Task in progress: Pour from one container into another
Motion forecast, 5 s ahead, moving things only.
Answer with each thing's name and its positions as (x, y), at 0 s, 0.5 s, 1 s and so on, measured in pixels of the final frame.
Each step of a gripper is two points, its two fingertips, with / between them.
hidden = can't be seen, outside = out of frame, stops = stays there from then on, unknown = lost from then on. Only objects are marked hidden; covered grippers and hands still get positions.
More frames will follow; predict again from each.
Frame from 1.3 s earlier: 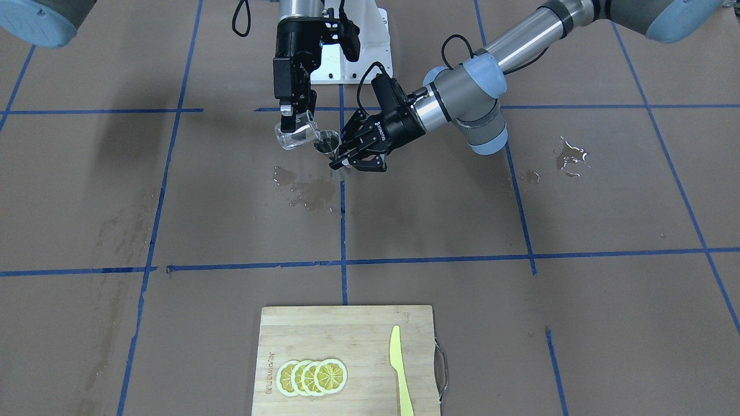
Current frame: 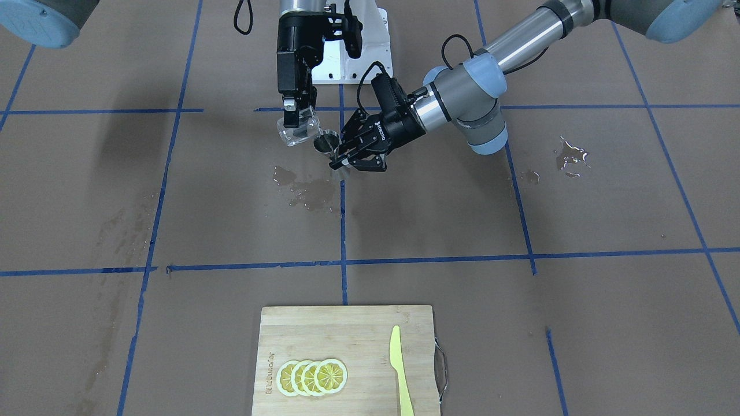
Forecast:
clear glass measuring cup: (298, 128) (294, 129) (289, 131) (285, 132) (280, 134) stops
steel jigger: (334, 155) (335, 155) (335, 155) (335, 155) (355, 154) (409, 151) (469, 147) (529, 144) (558, 150) (564, 148) (568, 145)
robot's left gripper: (331, 166)/(329, 158) (331, 166)/(329, 158) (332, 166)/(330, 158) (334, 166)/(331, 158) (349, 166)/(346, 157) (399, 167)/(394, 158) (470, 155)/(464, 147) (524, 157)/(516, 149) (555, 164)/(546, 158) (562, 161)/(552, 157) (573, 160)/(564, 157)
robot's right gripper: (302, 139)/(294, 130) (309, 135)/(296, 127) (312, 137)/(292, 131) (298, 143)/(274, 140) (291, 147)/(266, 143) stops

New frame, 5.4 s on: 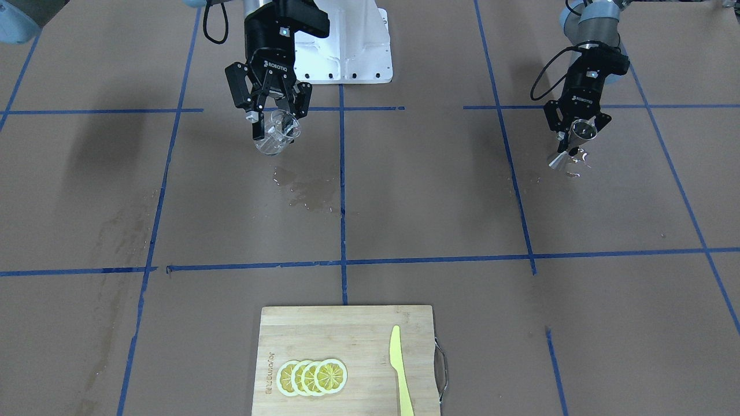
steel jigger: (572, 143) (564, 141) (557, 138) (549, 137) (541, 137) (536, 138) stops
robot's left gripper: (572, 156)/(563, 153) (562, 146)/(553, 144) (558, 144)/(549, 142) (549, 148)/(540, 146) (540, 149)/(531, 146) (536, 149)/(527, 147) stops

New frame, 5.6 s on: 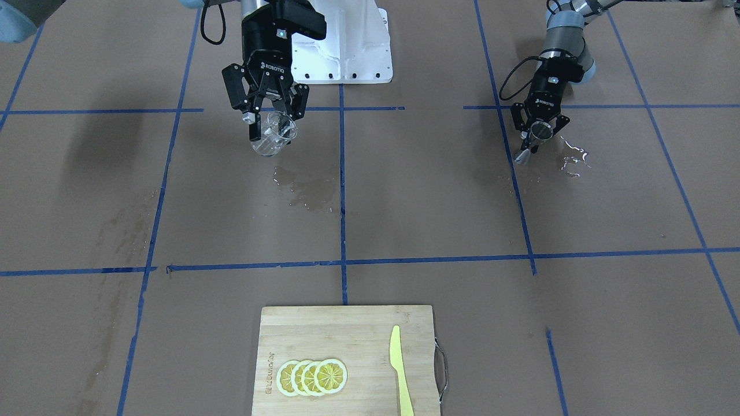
robot's left gripper: (533, 153)/(524, 151) (533, 153)/(525, 150) (533, 153)/(525, 150) (539, 153)/(519, 148) (549, 151)/(514, 141) (552, 146)/(515, 135) (559, 139)/(521, 127) (578, 127)/(538, 113) (624, 124)/(580, 107) (667, 161)/(620, 143) (717, 201)/(665, 181)

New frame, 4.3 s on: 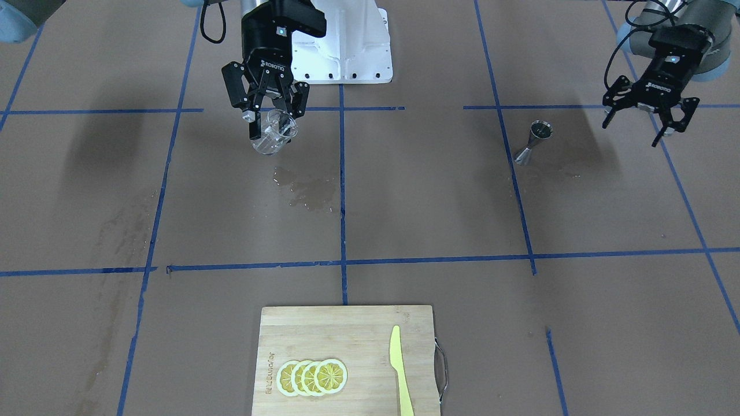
clear glass measuring cup: (273, 132) (273, 132) (273, 132) (273, 132) (272, 132) (271, 133) (264, 134) (224, 144) (187, 158) (159, 174) (150, 186)
robot's left gripper: (649, 143)/(603, 126) (695, 187)/(646, 169) outside/(734, 200) outside outside outside outside stops
robot's right gripper: (286, 145)/(260, 141) (286, 145)/(261, 141) (286, 145)/(260, 141) (286, 145)/(260, 141) (287, 145)/(260, 141) (287, 145)/(260, 141) (279, 146)/(250, 145) (244, 154)/(214, 154) (205, 168)/(176, 170) (176, 183)/(149, 184) (164, 197)/(139, 197)

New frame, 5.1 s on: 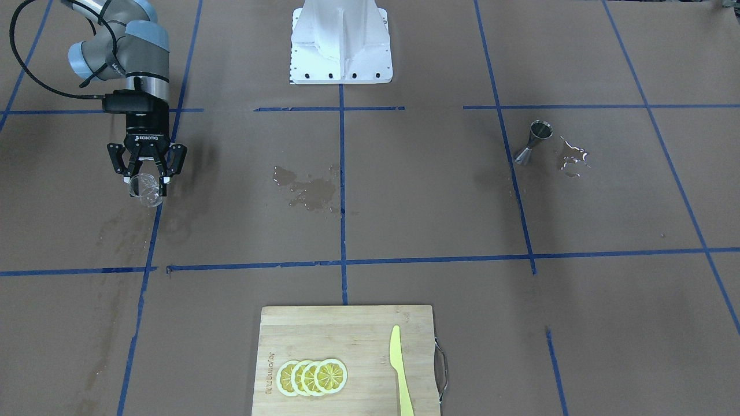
robot's right gripper: (162, 200)/(138, 199) (159, 202)/(135, 201) (162, 200)/(139, 200) (164, 200)/(139, 199) (173, 195)/(132, 194) (171, 192)/(128, 192) (170, 189)/(125, 188) (148, 211)/(99, 211) (69, 236)/(12, 240) outside outside

